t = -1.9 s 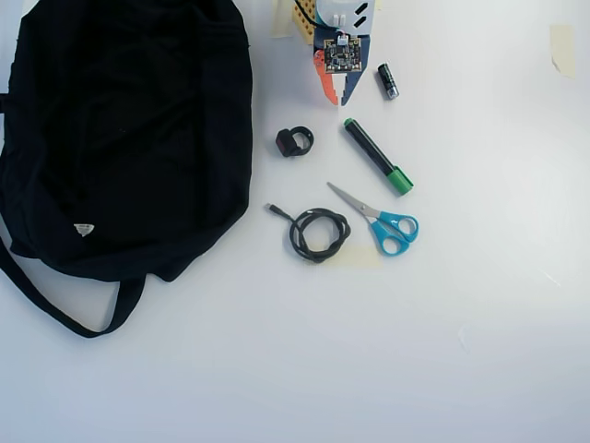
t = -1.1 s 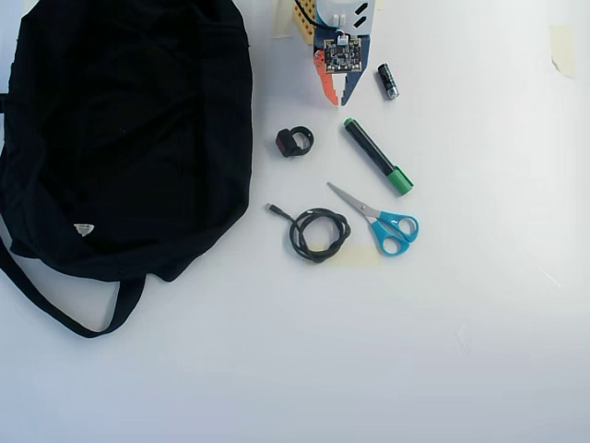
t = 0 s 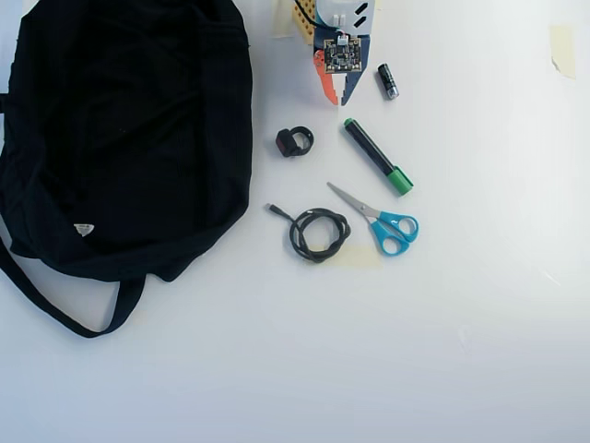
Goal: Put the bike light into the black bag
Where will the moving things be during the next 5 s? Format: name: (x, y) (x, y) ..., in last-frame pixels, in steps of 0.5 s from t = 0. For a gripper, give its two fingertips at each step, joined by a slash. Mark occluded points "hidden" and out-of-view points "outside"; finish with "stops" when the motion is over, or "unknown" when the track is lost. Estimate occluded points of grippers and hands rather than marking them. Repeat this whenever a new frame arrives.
gripper with orange and blue fingers: (336, 104)/(343, 105) (338, 113)/(346, 113) (358, 158)/(367, 159) (371, 203)/(382, 204) (358, 247)/(370, 248) (348, 254)/(360, 256) (342, 208)/(353, 208) (336, 161)/(346, 160) (315, 151)/(323, 147) (301, 143)/(308, 135) (297, 136)/(304, 126)

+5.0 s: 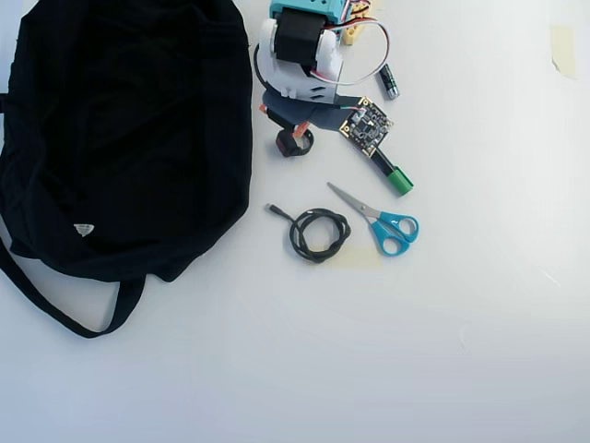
black bike light with strap: (295, 141) (295, 141) (295, 141) (295, 141) (295, 141) (295, 141) (295, 141) hidden hidden (299, 156) (293, 162)
gripper with orange and blue fingers: (297, 136)/(304, 126) (299, 123)/(307, 108) (293, 148)/(304, 117) (282, 167)/(300, 125) (280, 172)/(299, 129) (284, 167)/(298, 130) (289, 161)/(298, 130) (290, 148)/(298, 130) (288, 148)/(296, 131) (285, 168)/(300, 151) (273, 169)/(297, 165)

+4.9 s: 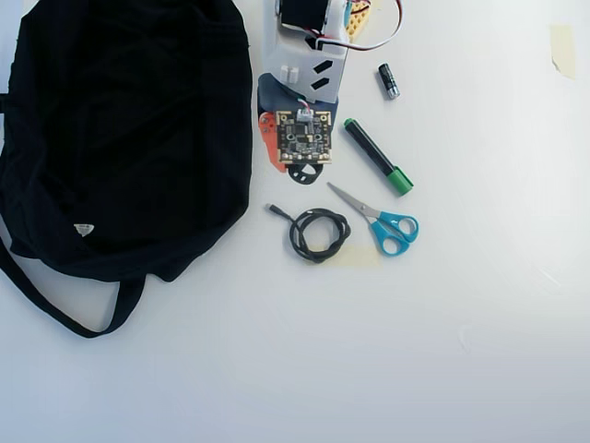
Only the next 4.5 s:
black bike light with strap: (304, 163) (250, 156) (178, 108) (118, 62) (115, 67) stops
gripper with orange and blue fingers: (284, 172)/(311, 165) (229, 156)/(243, 164) (170, 104)/(170, 115) (127, 44)/(113, 64) (264, 210)/(294, 223) (344, 126)/(352, 130) (339, 95)/(348, 98) (339, 98)/(347, 101) (339, 102)/(347, 104) (339, 105)/(347, 107)

